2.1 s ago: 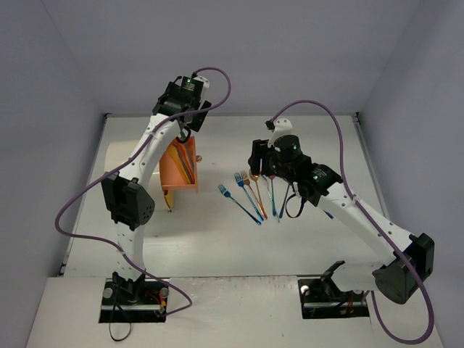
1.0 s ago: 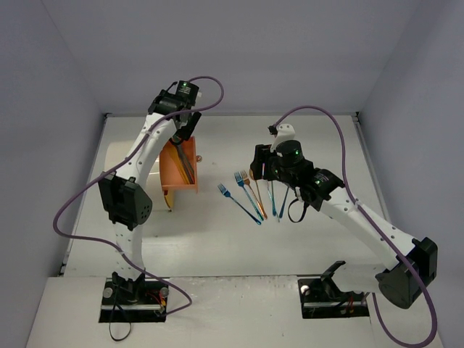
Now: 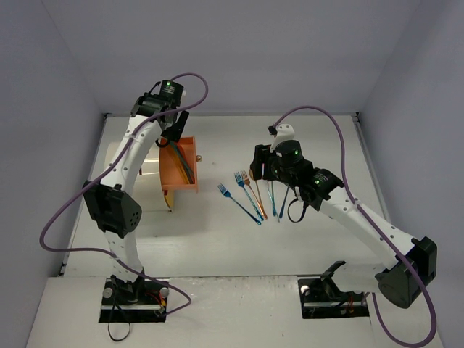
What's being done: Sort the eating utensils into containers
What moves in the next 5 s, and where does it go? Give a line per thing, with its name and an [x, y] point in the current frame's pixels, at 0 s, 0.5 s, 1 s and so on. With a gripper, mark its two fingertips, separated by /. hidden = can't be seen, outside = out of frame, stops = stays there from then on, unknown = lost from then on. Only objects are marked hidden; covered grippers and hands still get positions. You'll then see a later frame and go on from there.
robot's left gripper: [141, 126]/[167, 137] [150, 129]/[176, 139] [148, 138]/[174, 146] [146, 139]/[173, 147] [146, 140]/[173, 148] [144, 140]/[171, 148] [144, 140]/[171, 149] [142, 139]/[169, 149] [111, 124]/[145, 125] [95, 163]/[125, 155] [110, 152]/[137, 146]
robot's right gripper: [252, 166]/[268, 163] [252, 166]/[268, 163] [252, 166]/[268, 163] [252, 166]/[268, 163] [251, 166]/[267, 163] [251, 166]/[267, 163] [251, 166]/[267, 163] [251, 166]/[267, 163] [226, 158]/[240, 151] [206, 171]/[212, 157] [197, 173]/[199, 158]

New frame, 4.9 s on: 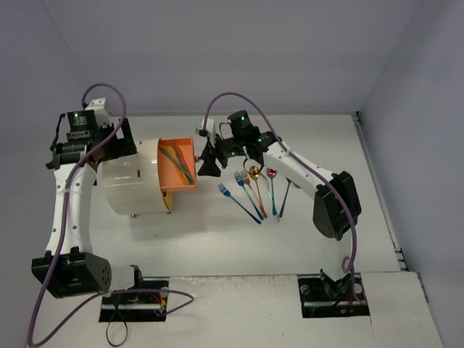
orange drawer: [177, 165] [166, 167] [148, 168] [141, 170] stops
yellow drawer: [148, 178] [148, 178] [148, 178] [146, 181] [146, 181] [146, 181] [146, 181] [146, 181] [148, 180] [163, 180] [179, 179]
gray plastic knife: [177, 164] [166, 165] hidden hidden hidden hidden hidden hidden hidden hidden hidden
robot's left gripper: [107, 154]/[135, 148] [120, 146]/[145, 142] [122, 144]/[147, 140] [124, 144]/[148, 140] [109, 137]/[136, 130] [96, 163]/[130, 159] [96, 180]/[130, 175] [98, 180]/[131, 175] [99, 180]/[132, 175] stops
robot's right gripper: [198, 174]/[200, 159] [184, 175]/[184, 160] [167, 175]/[168, 160] [160, 174]/[162, 159] [175, 166]/[180, 151] [186, 177]/[191, 165] [174, 180]/[178, 170] [169, 183]/[172, 174] [168, 181]/[169, 176] [188, 179]/[189, 174] [202, 181]/[203, 176]

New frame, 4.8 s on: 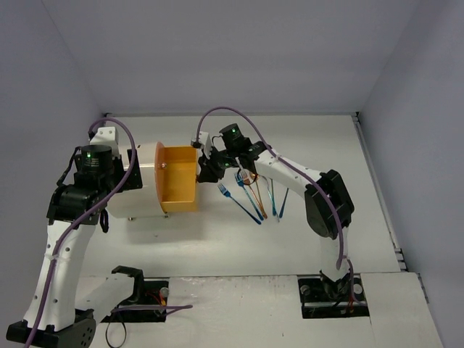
iridescent purple spoon: hidden hidden [312, 196] [312, 196] [312, 196] [312, 197] [313, 198] [242, 170] [185, 162] [183, 171] [185, 177]
robot's left gripper: [102, 179]/[135, 175] [103, 179]/[136, 176] [107, 178]/[140, 175] [112, 184]/[144, 185] [117, 192]/[148, 195] [117, 193]/[149, 196] [118, 192]/[150, 195] [118, 177]/[150, 177] [112, 173]/[145, 171] stops
robot's right gripper: [199, 180]/[200, 175] [204, 181]/[207, 173] [270, 167]/[283, 162] [318, 180]/[332, 181] [307, 192]/[319, 192] [302, 191]/[307, 190] [311, 190]/[313, 190] [235, 132]/[237, 132] [182, 154]/[184, 154] [178, 162]/[180, 162] [173, 165]/[181, 162]

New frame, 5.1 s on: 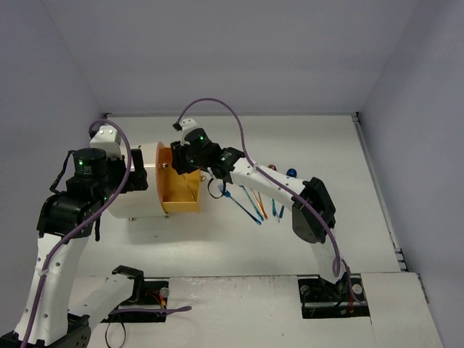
blue spoon: [287, 192] [287, 192] [287, 192] [287, 192] [299, 180] [232, 141] [190, 144] [181, 163] [183, 175] [184, 180] [184, 180]
robot's left gripper: [112, 174]/[144, 172] [112, 174]/[145, 172] [114, 176]/[146, 175] [114, 177]/[147, 176] [115, 177]/[147, 176] [115, 177]/[147, 176] [111, 181]/[144, 178] stops
robot's right gripper: [174, 165]/[181, 162] [229, 147]/[244, 145] [282, 177]/[294, 180] [285, 187]/[291, 189] [302, 182]/[304, 183] [238, 116]/[241, 115] [181, 148]/[183, 147] [173, 150]/[175, 149] [179, 171]/[186, 168] [253, 141]/[268, 140] [276, 179]/[287, 179]

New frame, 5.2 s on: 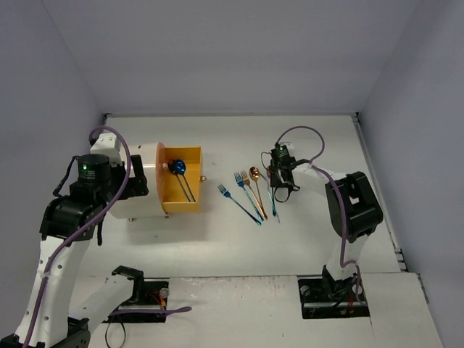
iridescent pink spoon: [273, 189] [273, 189] [273, 189] [277, 188] [278, 186] [282, 186] [297, 180] [293, 161] [222, 147] [178, 160] [182, 177]
iridescent fork: [270, 195] [270, 195] [270, 195] [272, 195] [273, 195] [274, 195] [281, 194] [276, 195] stops
robot's right gripper: [276, 184]/[283, 184] [274, 180]/[281, 181] [272, 181]/[279, 181] [277, 182]/[279, 182] [277, 182]/[281, 182] [279, 181]/[281, 182] [298, 171]/[300, 171] [298, 155]/[300, 155] [204, 114]/[206, 114] [171, 159]/[173, 158] [183, 160]/[192, 155]

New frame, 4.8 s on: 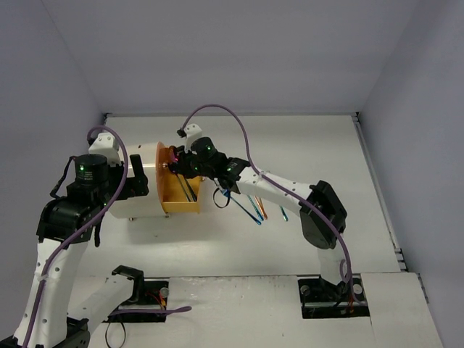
gold spoon: [258, 191] [258, 191] [258, 191] [260, 190] [268, 188] [273, 179] [252, 156] [187, 147] [181, 171] [181, 179] [181, 181]
robot's left gripper: [113, 182]/[145, 179] [114, 180]/[146, 177] [114, 180]/[146, 177] [114, 181]/[146, 177] [114, 182]/[146, 179] [114, 182]/[146, 179] [115, 182]/[147, 178] [114, 182]/[146, 178] [112, 181]/[145, 177] [111, 167]/[144, 162] [86, 162]/[115, 149]
robot's right gripper: [177, 167]/[181, 165] [218, 146]/[228, 143] [260, 182]/[268, 181] [255, 186]/[261, 185] [258, 186]/[260, 186] [271, 175]/[273, 175] [257, 154]/[260, 154] [180, 133]/[182, 132] [178, 168]/[181, 166] [194, 152]/[205, 147] [223, 162]/[233, 158]

